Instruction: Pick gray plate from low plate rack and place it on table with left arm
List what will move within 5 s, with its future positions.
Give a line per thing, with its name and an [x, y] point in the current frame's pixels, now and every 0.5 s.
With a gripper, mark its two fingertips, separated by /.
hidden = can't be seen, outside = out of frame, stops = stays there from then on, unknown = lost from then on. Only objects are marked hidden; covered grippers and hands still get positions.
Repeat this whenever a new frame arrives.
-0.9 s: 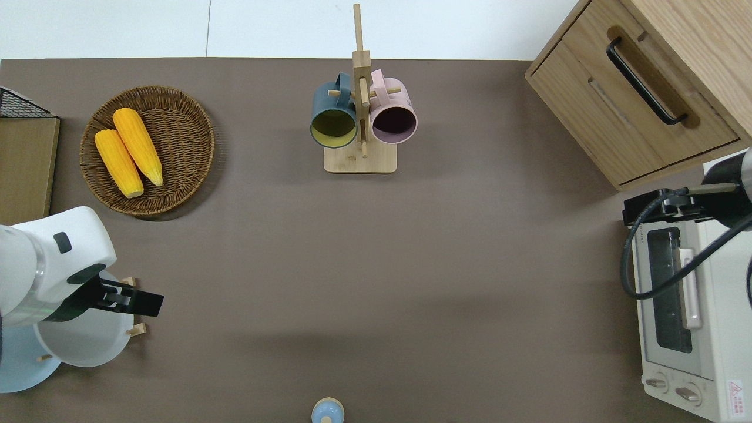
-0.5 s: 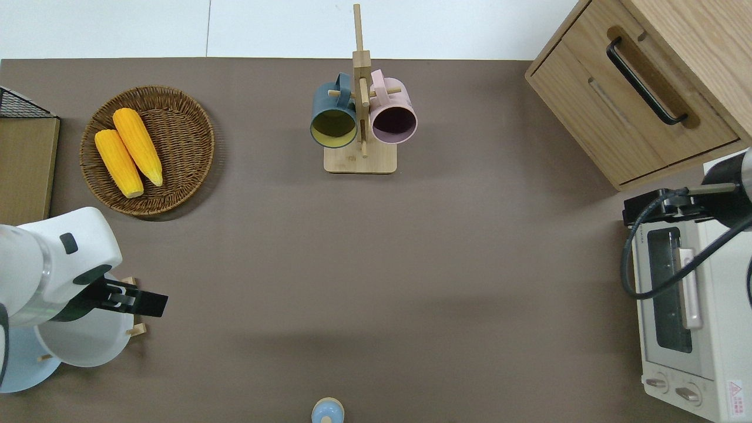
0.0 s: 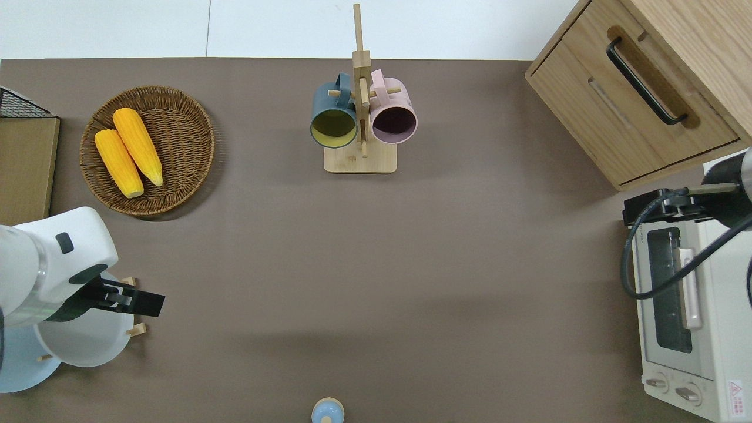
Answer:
left gripper: [162, 305]/[152, 304] [136, 303]/[126, 302] [113, 306]/[105, 304] [90, 309]/[84, 306] [67, 311]/[63, 308] [78, 312]/[75, 310] [89, 313]/[86, 311] [84, 314]/[80, 312] [79, 314]/[76, 313] stops

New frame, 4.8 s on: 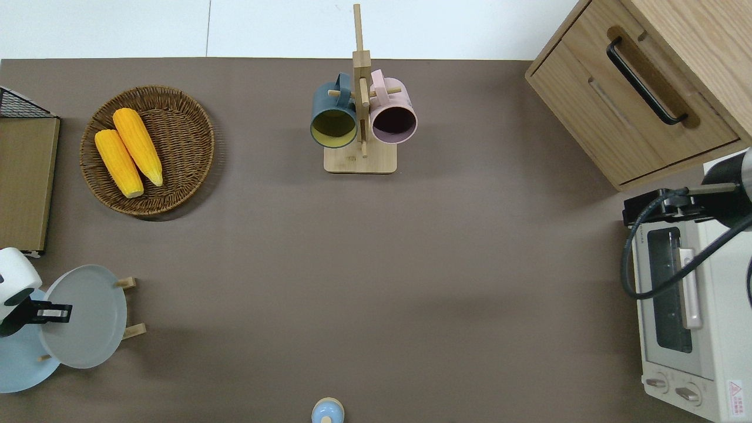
gray plate: [83, 316] [93, 321] [104, 326] [121, 330] [170, 329] [190, 326] [206, 323] [222, 320] [227, 317] [231, 314] [235, 311]
left gripper: [71, 314]/[69, 314] [79, 316]/[78, 316] [88, 319]/[86, 318] [105, 321]/[102, 320] [151, 322]/[149, 320] [172, 320]/[170, 318] [190, 317]/[187, 316] [207, 315]/[204, 314] [211, 309]/[208, 310] [215, 303]/[211, 306] [219, 297]/[214, 302]

